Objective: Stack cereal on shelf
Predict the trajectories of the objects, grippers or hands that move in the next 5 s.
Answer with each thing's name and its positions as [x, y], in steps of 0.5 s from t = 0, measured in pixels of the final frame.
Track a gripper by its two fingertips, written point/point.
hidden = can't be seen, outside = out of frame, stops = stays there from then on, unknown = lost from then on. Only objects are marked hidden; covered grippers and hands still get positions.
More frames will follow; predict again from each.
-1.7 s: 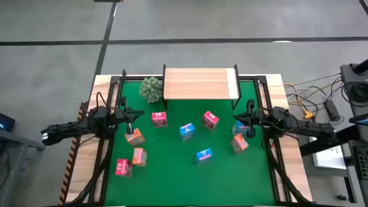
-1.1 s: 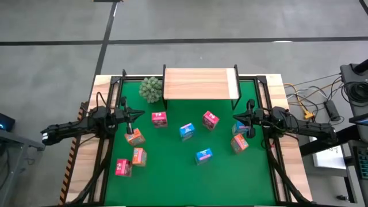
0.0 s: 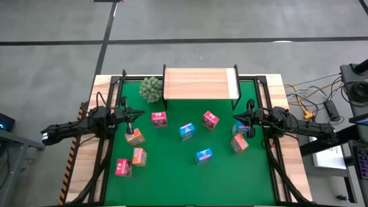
robot's left gripper: [145, 112]/[145, 112] [145, 112]/[145, 112] [145, 112]/[145, 112] [145, 111]/[145, 111] [143, 108]/[143, 108] [135, 103]/[135, 103] [136, 102]/[136, 102] [162, 106]/[162, 106] [159, 119]/[159, 119] [159, 110]/[160, 118] [158, 111]/[158, 121]
robot's right gripper: [231, 118]/[231, 118] [231, 118]/[231, 118] [231, 118]/[231, 118] [231, 117]/[231, 117] [231, 117]/[231, 117] [236, 108]/[236, 108] [244, 103]/[244, 103] [248, 100]/[248, 100] [235, 101]/[235, 101] stops

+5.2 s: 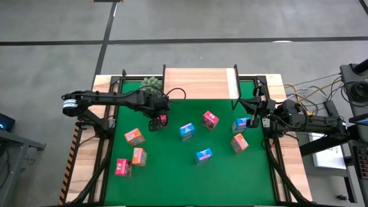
pink cereal box: [159, 120] [160, 121] [169, 118] [182, 105] [180, 83] [178, 70] [177, 71] [175, 72] [174, 72] [174, 71] [173, 68]
robot's left gripper: [158, 112]/[159, 121] [158, 114]/[159, 120] [163, 116]/[163, 122] [185, 95]/[185, 102] [178, 71]/[179, 77] [173, 63]/[174, 69] [173, 63]/[174, 70] [172, 60]/[173, 68] [178, 77]/[179, 82] [177, 79]/[177, 80] [174, 75]/[174, 75]

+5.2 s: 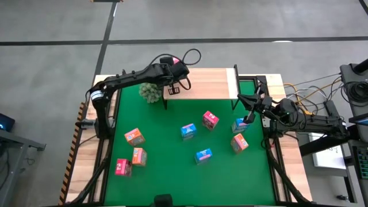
robot's left gripper: [174, 74]/[174, 75] [175, 73]/[175, 74] [175, 73]/[176, 73] [180, 79]/[180, 80] [171, 107]/[171, 107] [160, 107]/[160, 108] stops
robot's right gripper: [231, 97]/[231, 97] [232, 97]/[232, 97] [232, 97]/[232, 97] [232, 96]/[232, 96] [233, 95]/[233, 95] [230, 100]/[230, 100] [227, 97]/[227, 97] [233, 109]/[233, 109] [240, 115]/[240, 115] [238, 119]/[239, 118] [239, 123]/[242, 115]

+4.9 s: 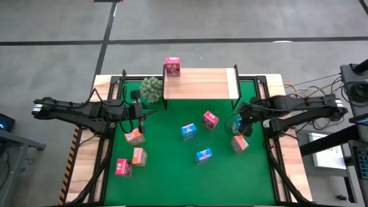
blue cereal box: [241, 126] [241, 126] [241, 126] [240, 125] [236, 121] [224, 107] [208, 83] [204, 71] [208, 79] stops
robot's right gripper: [238, 122]/[241, 116] [241, 128]/[243, 119] [243, 128]/[244, 118] [243, 126]/[243, 120] [241, 123]/[242, 118] [228, 107]/[230, 102] [215, 81]/[218, 77] [205, 71]/[207, 67] [201, 74]/[204, 67] [202, 81]/[204, 75] [215, 94]/[215, 94]

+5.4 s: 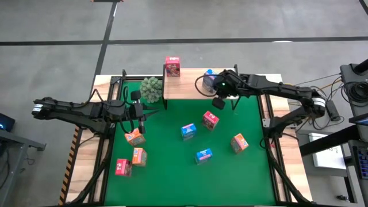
blue cereal box: [210, 81] [207, 76] [203, 71] [202, 70] [202, 69] [202, 68] stops
robot's right gripper: [214, 89]/[215, 89] [212, 78]/[212, 78] [209, 76]/[209, 75] [207, 85]/[207, 85] [202, 77]/[202, 77] [200, 77]/[200, 77] [196, 75]/[196, 75] [198, 74]/[198, 74] stops

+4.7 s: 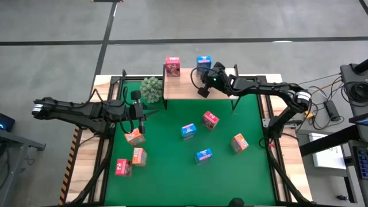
robot's right gripper: [202, 75]/[202, 75] [198, 73]/[198, 73] [198, 72]/[198, 72] [199, 72]/[199, 72] [212, 73]/[212, 73] [213, 65]/[213, 65] [211, 64]/[211, 64] [209, 64]/[209, 64] [208, 65]/[208, 65] [208, 73]/[208, 73] [202, 110]/[203, 110]

